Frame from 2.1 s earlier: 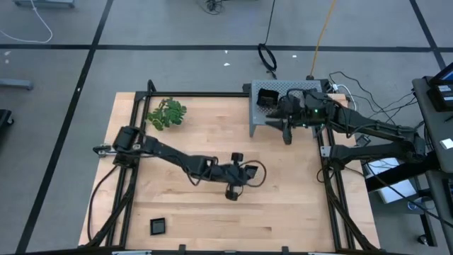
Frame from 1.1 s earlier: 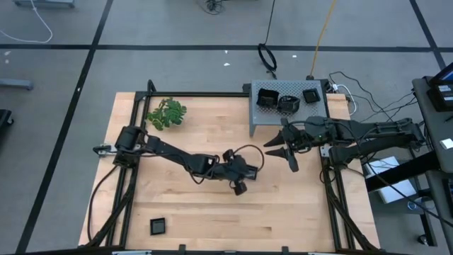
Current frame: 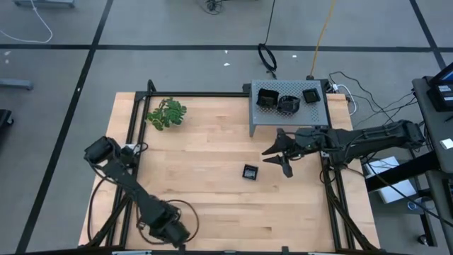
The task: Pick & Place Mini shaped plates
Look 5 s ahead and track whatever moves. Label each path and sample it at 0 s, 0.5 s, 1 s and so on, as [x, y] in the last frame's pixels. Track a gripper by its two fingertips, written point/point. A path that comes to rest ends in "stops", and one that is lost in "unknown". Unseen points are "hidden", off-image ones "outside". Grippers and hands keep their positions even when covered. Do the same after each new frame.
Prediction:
robot's left gripper: [160, 238]/[162, 238] [157, 230]/[161, 230] [157, 224]/[166, 224] [160, 225]/[163, 224] [193, 216]/[194, 216] [242, 186]/[242, 186] [240, 184]/[241, 185] [241, 192]/[245, 197] [245, 192]/[248, 196] [237, 178]/[239, 182] [236, 181]/[237, 186]
robot's right gripper: [263, 160]/[263, 154] [261, 158]/[260, 153] [263, 163]/[262, 157] [265, 167]/[263, 161] [265, 167]/[263, 161] [264, 165]/[262, 159] [263, 161]/[262, 156] [263, 163]/[262, 157] [260, 171]/[259, 166] [254, 182]/[252, 174] [249, 182]/[248, 175]

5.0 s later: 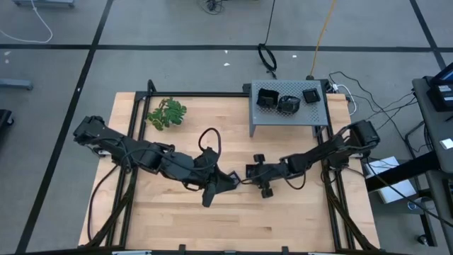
small black square plate: [253, 171] [251, 173] [250, 176] [249, 176] [249, 176] [248, 176] [247, 177] [259, 154] [285, 118] hidden hidden
robot's left gripper: [236, 181]/[237, 186] [236, 181]/[237, 185] [236, 181]/[237, 185] [237, 175]/[238, 180] [234, 177]/[235, 182] [231, 186]/[232, 191] [230, 190]/[231, 195] [230, 192]/[230, 197] [237, 170]/[238, 176] [242, 121]/[244, 125] [229, 96]/[231, 100]
robot's right gripper: [249, 182]/[248, 175] [249, 179]/[248, 177] [249, 173]/[249, 173] [260, 163]/[260, 161] [251, 187]/[250, 180] [249, 184]/[249, 179] [248, 184]/[248, 184] [259, 164]/[259, 164] [293, 112]/[293, 112] [313, 90]/[313, 90] [308, 94]/[308, 94]

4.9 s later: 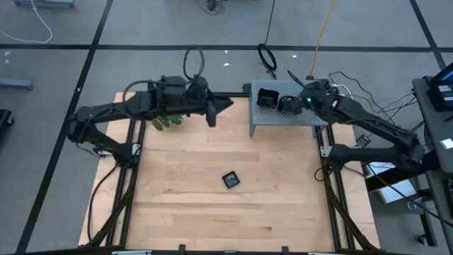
robot's left gripper: [231, 99]/[233, 102] [220, 93]/[222, 97] [220, 93]/[222, 97] [220, 93]/[222, 97] [220, 93]/[222, 97] [220, 95]/[222, 100] [219, 95]/[220, 100] [198, 95]/[199, 100] [186, 98]/[187, 104] stops
robot's right gripper: [307, 94]/[307, 94] [309, 93]/[309, 93] [308, 94]/[308, 94] [308, 94]/[308, 94] [306, 95]/[308, 94] [298, 96]/[302, 94] [263, 129]/[263, 126] [247, 166]/[246, 163] [235, 183]/[234, 180] [233, 184]/[231, 181] [234, 180]/[234, 180]

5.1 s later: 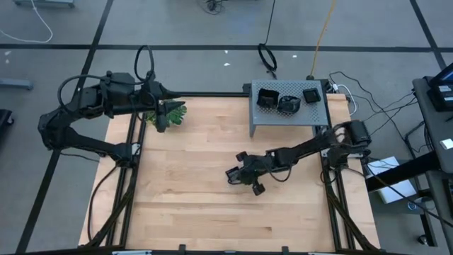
small black square plate: [234, 175] [246, 139] [286, 103] hidden hidden hidden hidden hidden hidden [313, 94] [313, 94]
robot's left gripper: [183, 95]/[185, 101] [182, 93]/[184, 99] [184, 81]/[186, 87] [188, 79]/[190, 84] [202, 85]/[205, 91] [202, 84]/[204, 90] [202, 85]/[204, 90] [201, 84]/[204, 90] [167, 75]/[170, 81] [138, 82]/[141, 87] [132, 86]/[134, 90]
robot's right gripper: [236, 179]/[236, 179] [246, 146]/[246, 146] [299, 86]/[299, 86] [307, 92]/[307, 92] [307, 93]/[307, 93] [307, 91]/[308, 91] [309, 95]/[310, 95] [306, 93]/[312, 90] [307, 88]/[312, 84] [323, 96]/[328, 93] [311, 101]/[314, 99]

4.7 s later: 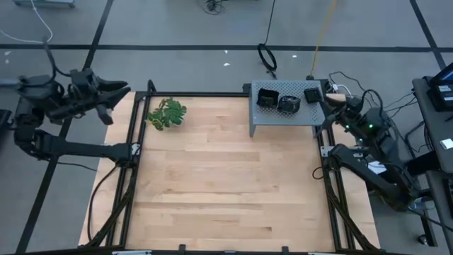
robot's left gripper: [132, 82]/[135, 87] [135, 88]/[137, 92] [145, 98]/[147, 101] [159, 113]/[160, 116] [172, 125]/[172, 128] [177, 130]/[178, 133] stops
robot's right gripper: [320, 99]/[324, 97] [304, 102]/[306, 100] [302, 106]/[303, 103] [297, 109]/[299, 107] stops

